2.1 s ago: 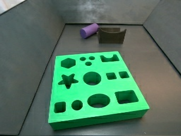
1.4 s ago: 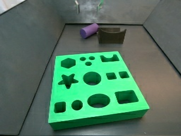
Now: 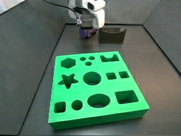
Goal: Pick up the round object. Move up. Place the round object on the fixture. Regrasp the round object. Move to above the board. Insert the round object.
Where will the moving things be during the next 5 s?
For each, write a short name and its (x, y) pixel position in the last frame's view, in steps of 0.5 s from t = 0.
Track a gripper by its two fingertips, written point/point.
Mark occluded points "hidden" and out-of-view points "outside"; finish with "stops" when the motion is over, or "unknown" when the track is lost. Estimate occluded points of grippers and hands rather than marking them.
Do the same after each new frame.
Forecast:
purple cylinder: (89, 30) (87, 30) (87, 29) (88, 24) (88, 16) (88, 9) (88, 1) (95, 10) (102, 18) (112, 9) (113, 4)
gripper: (89, 36)/(83, 33) (87, 35)/(82, 32) (87, 35)/(82, 33) (88, 29)/(82, 27) (88, 21)/(82, 19) (88, 9)/(82, 8) (90, 6)/(83, 4) (98, 19)/(90, 19) (107, 23)/(100, 24) (116, 14)/(108, 15) (119, 4)/(111, 5)

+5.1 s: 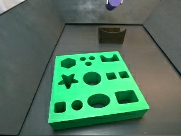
purple cylinder: (113, 3) (113, 4) (112, 17) (112, 24) (112, 28) stops
gripper: (119, 4)/(111, 4) (120, 4)/(111, 4) (118, 19)/(110, 18) (117, 30)/(110, 30) (117, 30)/(110, 30) (124, 24)/(106, 24) (127, 9)/(108, 9) (131, 1)/outside (130, 2)/outside (129, 2)/outside outside

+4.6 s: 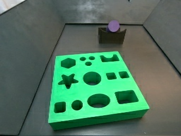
purple cylinder: (113, 28) (113, 28) (113, 28) (113, 28) (113, 28) (113, 28) (113, 28) (113, 27) (117, 19) (123, 6) hidden
gripper: (129, 1)/outside outside outside outside (122, 11)/(104, 11) (120, 24)/(103, 24) (120, 30)/(103, 30) (116, 30)/(107, 30) (120, 22)/(113, 22) (127, 8)/(119, 8) outside

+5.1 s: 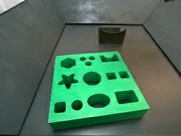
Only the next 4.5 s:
purple cylinder: hidden hidden hidden hidden hidden hidden (85, 22) (89, 43) (93, 58) (94, 67)
gripper: outside outside outside outside outside outside (95, 18)/(78, 16) (96, 39)/(79, 38) (105, 57)/(89, 56) (102, 65)/(88, 64)

